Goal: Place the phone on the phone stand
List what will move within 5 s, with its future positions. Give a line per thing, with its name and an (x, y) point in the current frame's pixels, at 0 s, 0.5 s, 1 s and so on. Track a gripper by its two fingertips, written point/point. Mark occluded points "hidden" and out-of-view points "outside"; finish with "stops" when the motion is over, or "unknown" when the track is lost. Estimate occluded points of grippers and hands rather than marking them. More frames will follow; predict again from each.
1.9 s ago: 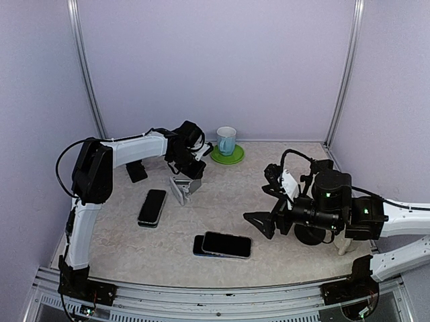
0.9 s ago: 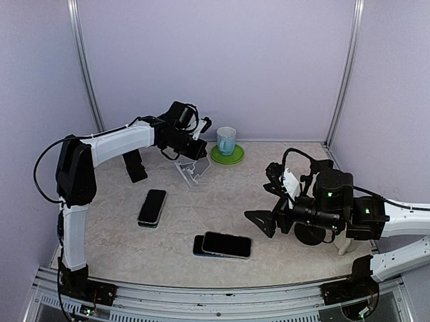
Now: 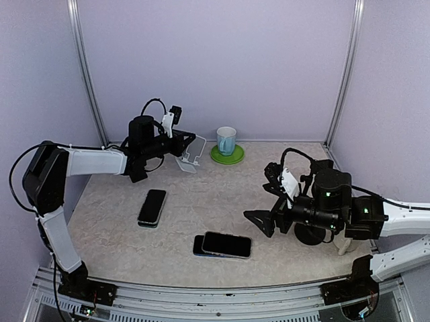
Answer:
white folding phone stand: (191, 154) (200, 170) (211, 184) (218, 194) (222, 200) (223, 201) (224, 203) (225, 207) (227, 213) (229, 218) (228, 220)
robot's left gripper: (194, 137)/(194, 137) (202, 153)/(202, 153) (209, 164)/(209, 164) (217, 176)/(217, 176) (216, 174)/(216, 174) (219, 179)/(219, 180) (220, 180)/(220, 181) (222, 178)/(222, 189) (220, 175)/(219, 187) (223, 202)/(222, 207) (221, 205)/(221, 209)
robot's right gripper: (245, 213)/(265, 187) (240, 216)/(259, 190) (229, 213)/(242, 190) (227, 210)/(231, 191) (243, 196)/(247, 178) (233, 206)/(236, 195) (231, 206)/(232, 203) (231, 207)/(231, 207) (235, 215)/(235, 215) (236, 218)/(236, 218) (236, 221)/(236, 221)

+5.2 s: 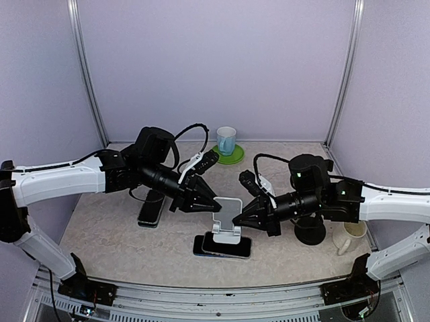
white folding phone stand: (227, 220) (227, 222) (228, 224) (227, 221) (222, 205) (207, 171) (194, 165) (185, 159) (182, 156) (180, 157) (178, 157)
robot's left gripper: (220, 205)/(219, 209) (216, 207)/(216, 210) (217, 202)/(216, 205) (219, 207)/(219, 208) (212, 187)/(212, 187) (198, 155)/(198, 155) (190, 147)/(190, 147) (174, 145)/(175, 145) stops
robot's right gripper: (235, 220)/(235, 220) (235, 222)/(235, 222) (234, 223)/(234, 222) (235, 224)/(235, 224) (234, 224)/(243, 198) (243, 218)/(255, 192) (246, 219)/(259, 193) (242, 221)/(255, 196) (235, 227)/(247, 203) stops

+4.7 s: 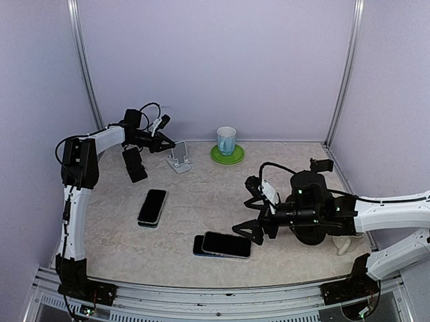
robot's left gripper: (174, 145)/(174, 146) (173, 142)/(174, 144) (170, 143)/(173, 147) (165, 137)/(171, 142) (158, 111)/(172, 120) (170, 118)/(187, 131) (181, 154)/(197, 174) (186, 203)/(198, 228) (166, 196)/(187, 212) (136, 192)/(159, 201) (128, 193)/(151, 197)
robot's right gripper: (234, 229)/(246, 205) (233, 230)/(244, 206) (232, 229)/(243, 205) (231, 229)/(243, 206) (227, 208)/(244, 187) (243, 185)/(266, 171) (280, 162)/(306, 156) (316, 144)/(340, 147) (321, 154)/(342, 158) (314, 162)/(331, 164) (314, 166)/(330, 167)

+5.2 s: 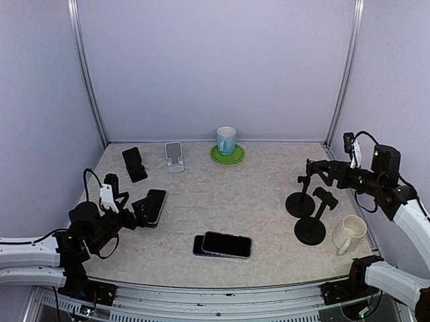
robot's left gripper: (128, 194)/(151, 198) (126, 195)/(150, 197) (133, 196)/(160, 197) (140, 199)/(165, 202) (142, 191)/(166, 192) (145, 189)/(168, 191) (144, 192)/(167, 194) (145, 193)/(167, 195) stops
robot's right gripper: (315, 166)/(330, 167) (319, 167)/(335, 168) (322, 163)/(340, 165) (326, 160)/(344, 161) (326, 162)/(345, 163) stops

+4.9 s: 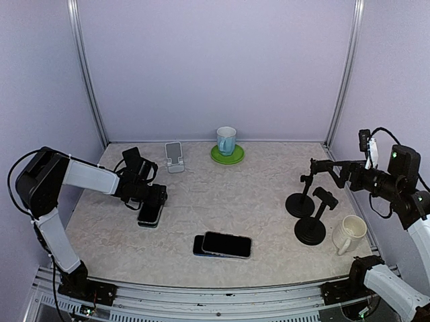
black phone in clear case: (152, 207) (151, 205) (149, 199) (149, 200) (150, 199) (146, 192) (142, 181) (139, 173) (140, 168) (156, 171) (172, 174)
robot's left gripper: (147, 195)/(166, 197) (147, 195)/(165, 196) (144, 186)/(163, 188) (144, 187)/(163, 188) (144, 184)/(163, 185) (139, 178)/(159, 179) (133, 166)/(153, 165) (125, 159)/(146, 156) (124, 153)/(146, 149) (144, 156)/(167, 152) (160, 157)/(182, 152)
robot's right gripper: (327, 165)/(346, 164) (327, 165)/(346, 164) (327, 165)/(346, 164) (327, 165)/(346, 164) (327, 166)/(345, 165) (326, 168)/(344, 166) (327, 170)/(344, 167) (326, 170)/(343, 168) (326, 168)/(341, 163) (328, 148)/(335, 143) (255, 181)/(265, 172)

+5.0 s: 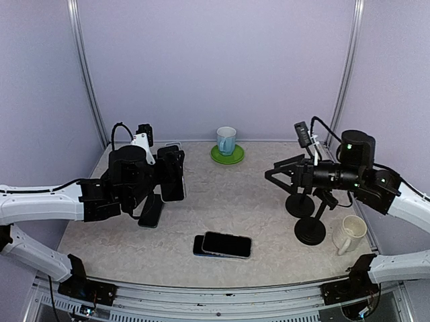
black phone in clear case: (171, 174) (179, 178) (181, 185) (180, 185) (179, 186) (182, 185) (189, 188) (193, 190) stops
robot's left gripper: (159, 157)/(182, 153) (167, 162)/(190, 156) (166, 169)/(189, 161) (164, 169)/(188, 161) (161, 170)/(188, 161) (160, 169)/(187, 156) (160, 168)/(185, 155) (164, 173)/(190, 161) (174, 176)/(197, 167) (177, 177)/(197, 168) (175, 181)/(196, 173)
robot's right gripper: (267, 174)/(275, 166) (206, 197)/(224, 184) (191, 204)/(206, 193) (188, 203)/(192, 199) (188, 203)/(189, 202) (191, 200)/(192, 198) (205, 206)/(206, 204) (208, 207)/(209, 205) (208, 206)/(209, 204) (208, 206)/(209, 205) (202, 213)/(212, 193)

